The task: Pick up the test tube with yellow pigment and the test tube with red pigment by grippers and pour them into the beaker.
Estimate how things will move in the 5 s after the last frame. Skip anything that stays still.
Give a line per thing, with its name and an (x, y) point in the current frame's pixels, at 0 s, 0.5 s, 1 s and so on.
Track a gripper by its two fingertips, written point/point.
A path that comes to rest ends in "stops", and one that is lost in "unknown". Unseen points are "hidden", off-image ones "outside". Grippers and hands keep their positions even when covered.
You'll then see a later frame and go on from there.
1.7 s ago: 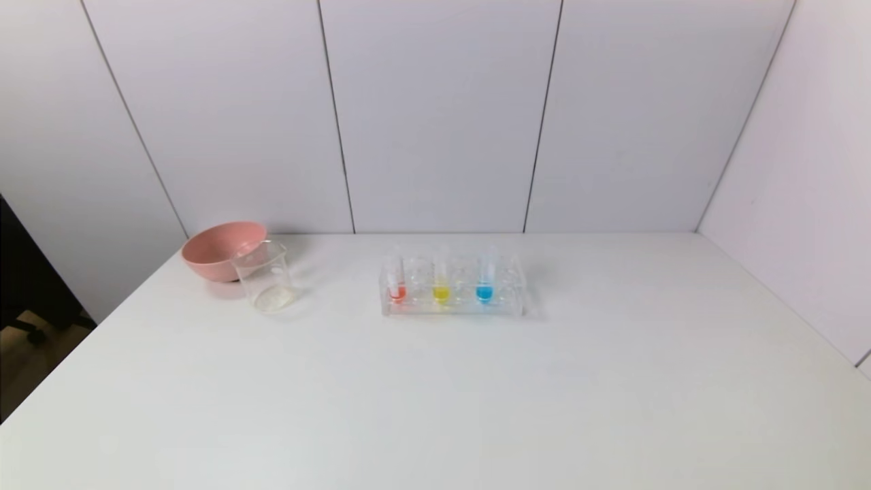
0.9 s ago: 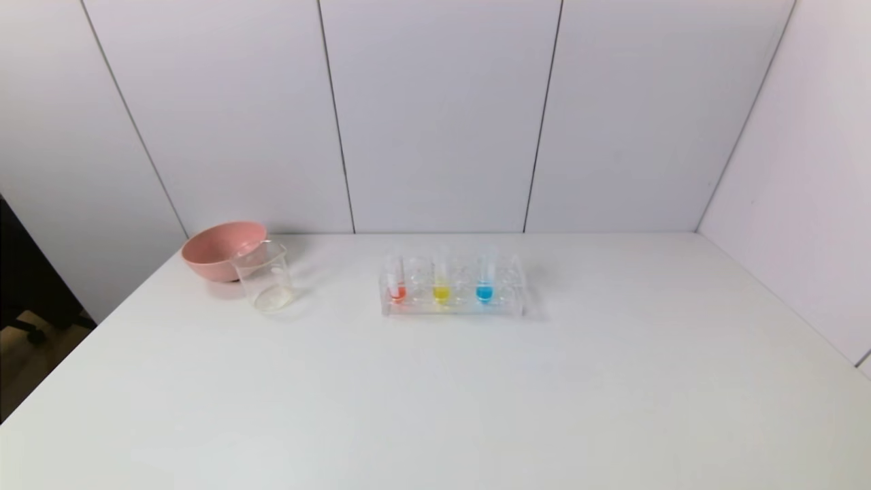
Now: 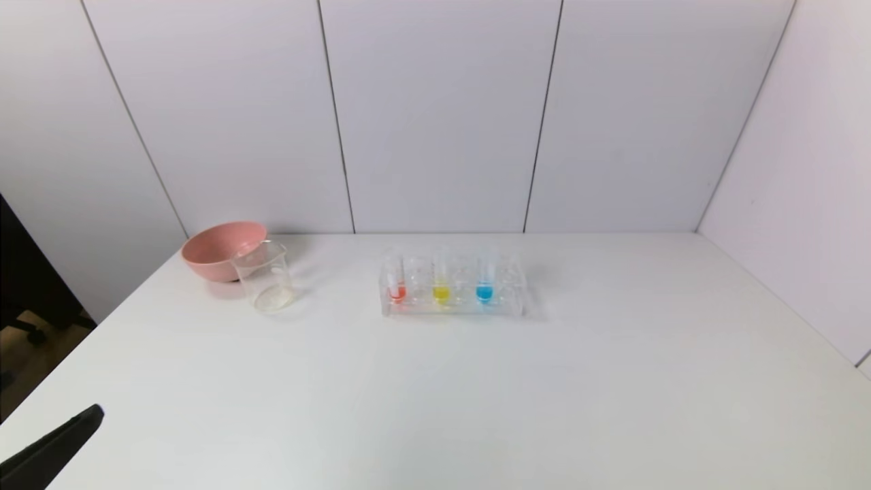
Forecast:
test tube with red pigment: (396, 276) (396, 276) (396, 276) (396, 276) hidden hidden hidden hidden (381, 249) (334, 237) (220, 255)
robot's left gripper: outside/(75, 416) (181, 315)/(243, 340) (286, 300)/(356, 310) (335, 283)/(400, 286) (358, 270)/(418, 273) (364, 263)/(414, 264) (384, 266)/(397, 266) (383, 251)/(397, 252) (377, 226)/(391, 227) (341, 220)/(355, 222) (209, 239)/(223, 243)

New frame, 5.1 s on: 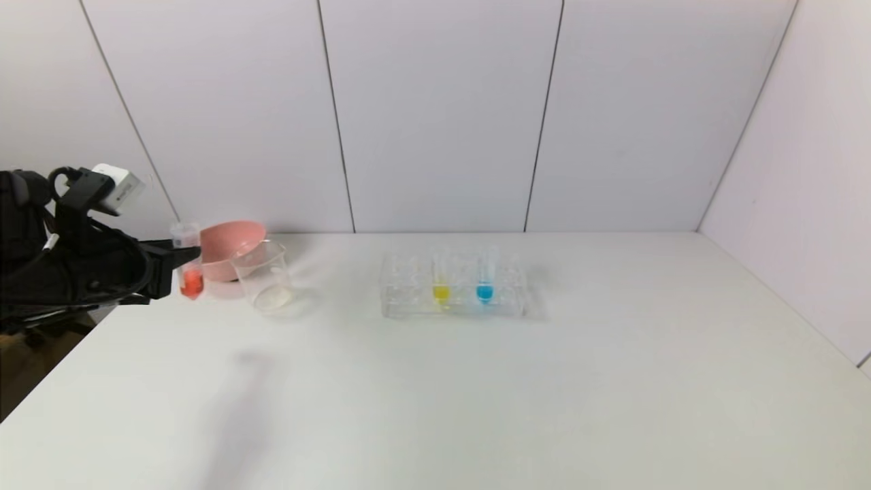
test tube with red pigment: (189, 260) (185, 256) (194, 255) (191, 254) (191, 253) (196, 252) (201, 252) stops
robot's left gripper: (186, 245)/(199, 248) (175, 242)/(186, 247) (185, 235)/(193, 242) (200, 228)/(206, 236) (198, 231)/(203, 240) (213, 232)/(217, 243) (221, 235)/(224, 246) (210, 233)/(213, 245) stops

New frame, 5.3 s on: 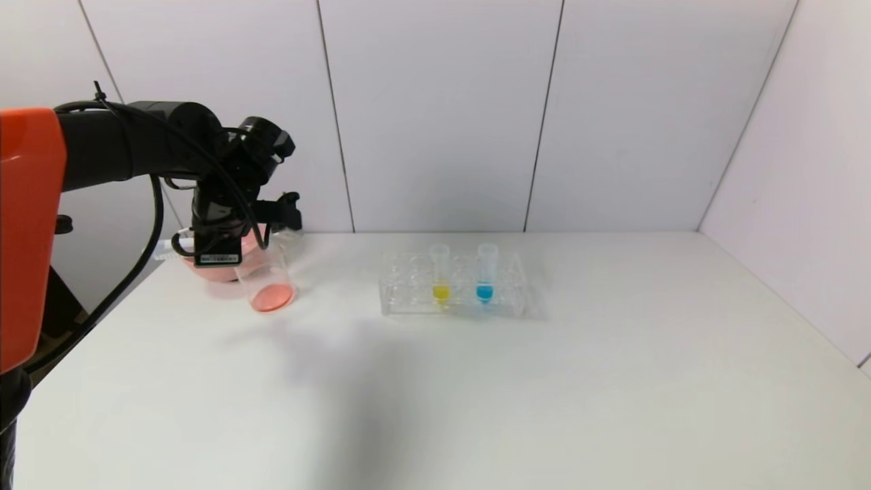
test tube with red pigment: (205, 245) (222, 225) (210, 181) (194, 197) (197, 208) (208, 221) (214, 236) (219, 250) hidden hidden (222, 253)
robot's left gripper: (211, 236)/(212, 249) (234, 218)/(243, 228) (202, 163)/(217, 164) (181, 186)/(197, 184) (178, 186)/(192, 183) (197, 207)/(209, 205) (185, 215)/(223, 208) (178, 206)/(236, 196) (224, 237)/(278, 242) (313, 268)/(377, 287) (370, 276)/(440, 282)

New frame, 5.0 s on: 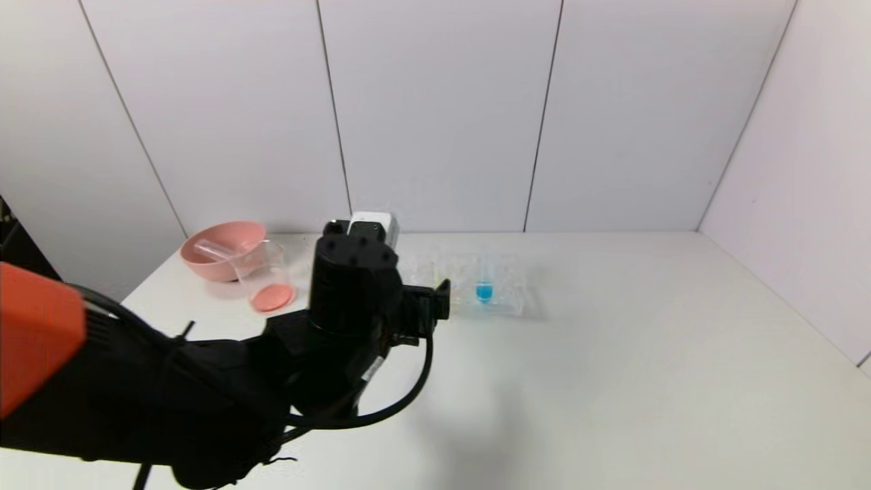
test tube with yellow pigment: (441, 276) hidden hidden hidden hidden hidden hidden hidden (365, 238) (236, 247) (185, 262)
robot's left gripper: (370, 276)/(440, 282) (405, 275)/(471, 278) (412, 255)/(472, 259) (410, 251)/(467, 254) (429, 252)/(452, 253) (433, 252)/(447, 253) (433, 223)/(447, 223) (428, 206)/(443, 206) (366, 206)/(381, 209) (233, 218)/(247, 221) (152, 240)/(165, 245)

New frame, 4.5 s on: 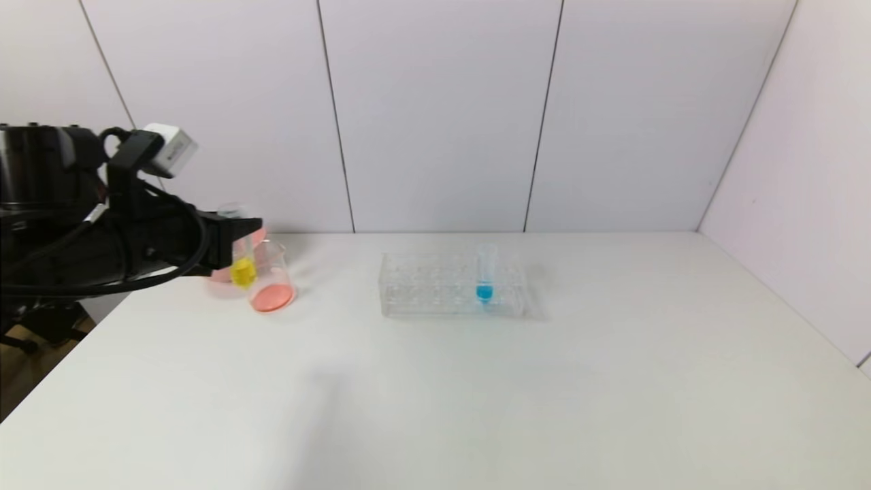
test tube with yellow pigment: (240, 246) (188, 261) (164, 265) (179, 256) (183, 256) (192, 253) (202, 250) (201, 249) (197, 250) stops
robot's left gripper: (242, 216)/(256, 220) (153, 240)/(165, 245) (172, 239)/(181, 246) (192, 234)/(199, 241) (200, 241)/(204, 251) (221, 235)/(225, 246) (227, 234)/(230, 246) (221, 232)/(224, 244) (220, 238)/(222, 251) (219, 237)/(220, 251) (212, 240)/(212, 254)

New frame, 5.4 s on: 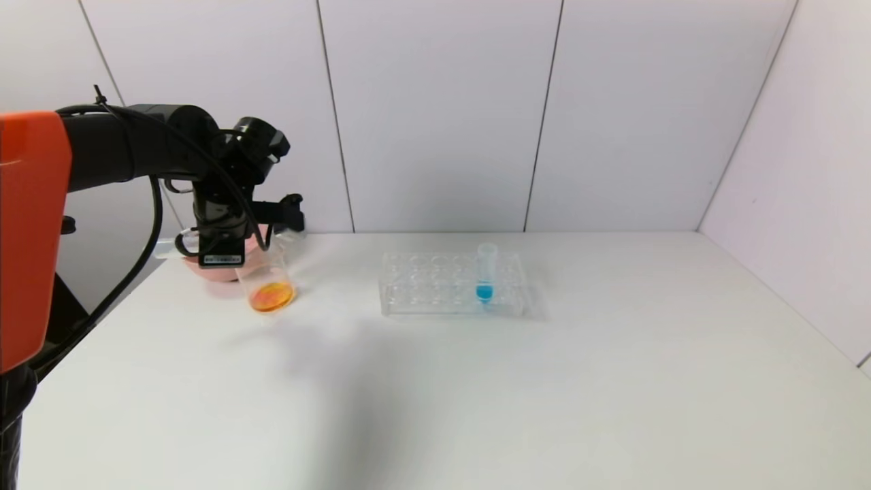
test tube with yellow pigment: (204, 246) (202, 249) (193, 235) (170, 198) (167, 194) (200, 207) (222, 222) (226, 235) (226, 242) stops
robot's left gripper: (219, 239)/(219, 253) (222, 237)/(224, 250) (216, 216)/(227, 225) (164, 174)/(181, 174) (144, 167)/(161, 164) (186, 186)/(199, 183) (209, 198)/(222, 195) (204, 203)/(230, 197) (182, 193)/(238, 181) (177, 183)/(241, 184) (79, 180)/(170, 189)

